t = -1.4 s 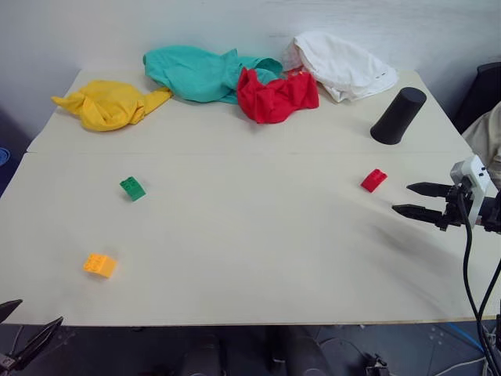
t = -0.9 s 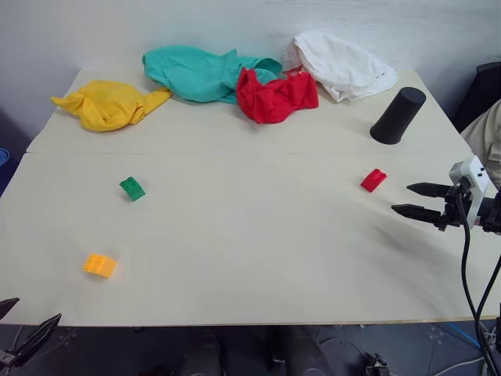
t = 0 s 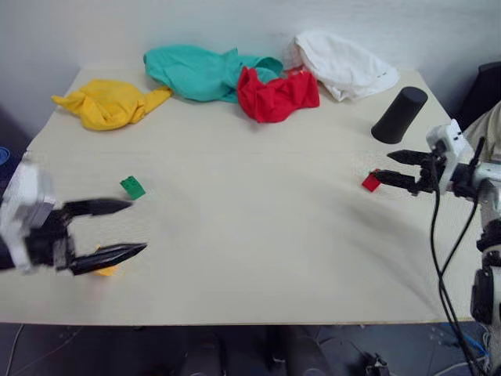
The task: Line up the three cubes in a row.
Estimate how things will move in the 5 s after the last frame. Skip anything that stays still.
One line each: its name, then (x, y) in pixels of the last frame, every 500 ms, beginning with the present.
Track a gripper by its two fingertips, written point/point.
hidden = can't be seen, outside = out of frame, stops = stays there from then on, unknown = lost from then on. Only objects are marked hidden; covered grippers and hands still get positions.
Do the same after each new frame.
red toy brick: (374, 180) (360, 192) (343, 208) (313, 258) (314, 262) (313, 262) (317, 264) stops
green toy brick: (132, 189) hidden hidden (132, 189) (132, 189) (132, 189) (138, 186) (134, 188) (132, 188) (157, 203) (199, 231)
left gripper: (133, 204)/(147, 244) (185, 198)/(185, 247) (211, 208)/(204, 259) (232, 226)/(218, 278) (235, 226)/(222, 280) (158, 224)/(169, 263) (63, 227)/(96, 253) (92, 178)/(117, 201) (121, 173)/(139, 192) (157, 196)/(166, 211) (201, 224)/(207, 240)
right gripper: (387, 155)/(369, 173) (363, 177)/(350, 194) (343, 198)/(337, 214) (312, 248)/(313, 269) (312, 252)/(314, 273) (307, 220)/(312, 256) (297, 189)/(305, 230) (296, 188)/(303, 231) (300, 186)/(303, 231) (311, 199)/(314, 244) (327, 221)/(331, 266)

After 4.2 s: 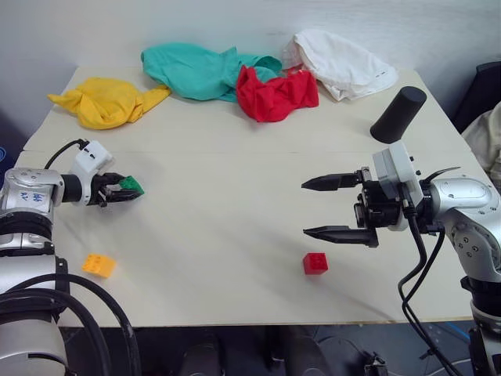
green toy brick: (132, 187) (174, 214) (216, 241) (250, 262) (251, 259) (252, 261) stops
yellow toy brick: (99, 266) (101, 263) (104, 261) (106, 259) (106, 259) hidden (106, 259) (107, 259) (108, 259) (106, 256) (141, 241)
left gripper: (131, 179)/(142, 193) (175, 207)/(182, 222) (218, 235)/(223, 251) (254, 257)/(255, 273) (251, 249)/(253, 269) (212, 233)/(221, 268) (97, 230)/(125, 252) (97, 238)/(125, 256) (97, 246)/(125, 260) (102, 246)/(127, 257) (147, 233)/(159, 248)
right gripper: (301, 186)/(303, 231) (317, 207)/(321, 253) (333, 229)/(338, 275) (346, 246)/(352, 292) (343, 240)/(348, 285) (335, 231)/(341, 274) (326, 213)/(335, 255) (323, 217)/(333, 260) (320, 222)/(332, 266) (319, 222)/(331, 267) (324, 228)/(334, 273)

